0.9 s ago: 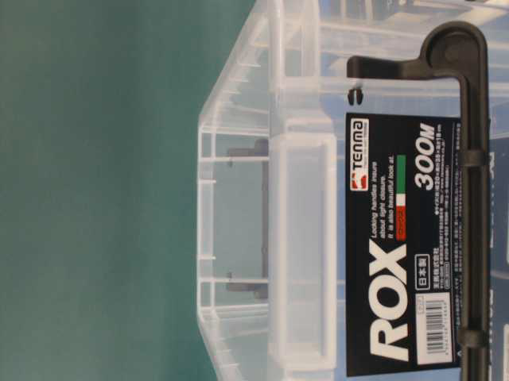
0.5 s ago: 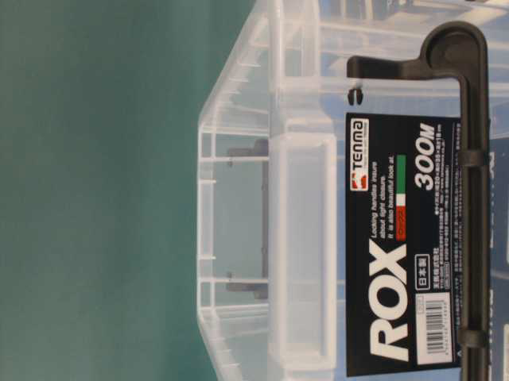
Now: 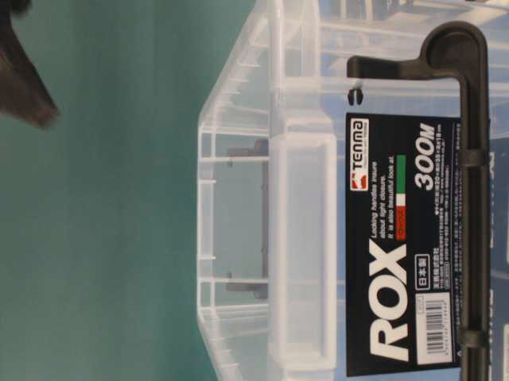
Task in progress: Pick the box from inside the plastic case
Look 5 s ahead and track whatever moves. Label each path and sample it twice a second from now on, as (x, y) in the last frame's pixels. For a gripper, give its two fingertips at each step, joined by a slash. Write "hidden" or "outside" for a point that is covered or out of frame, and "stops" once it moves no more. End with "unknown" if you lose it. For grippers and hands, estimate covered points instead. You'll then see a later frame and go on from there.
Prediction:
small black box with white label: (479, 205) (479, 205) (479, 205) (479, 205) (479, 205) (479, 205) (479, 205) (479, 205) (476, 206) (469, 208) (468, 207)
black robot gripper: (56, 119)/(49, 116) (187, 160)/(173, 160) (269, 191)/(239, 187) (334, 205)/(287, 199) (382, 206)/(321, 200) (419, 203)/(353, 198) (457, 201)/(385, 197) (482, 199)/(406, 196) (475, 202)/(407, 197) (466, 203)/(405, 197) (481, 192)/(427, 190)

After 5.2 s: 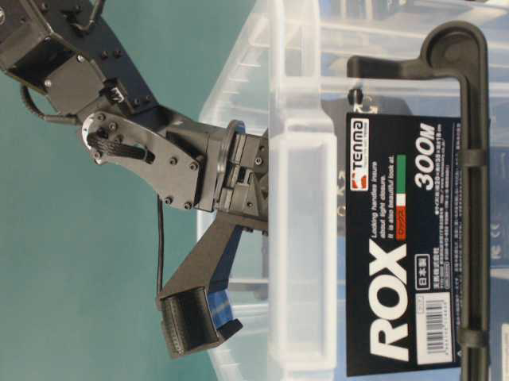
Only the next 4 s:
small black box with white label: (469, 208) (355, 243) (99, 194) (16, 46) hidden hidden hidden hidden hidden
black robot gripper: (487, 187)/(445, 187) (356, 240)/(336, 234) (99, 194)/(86, 190) (10, 36)/(2, 41) outside outside outside outside outside

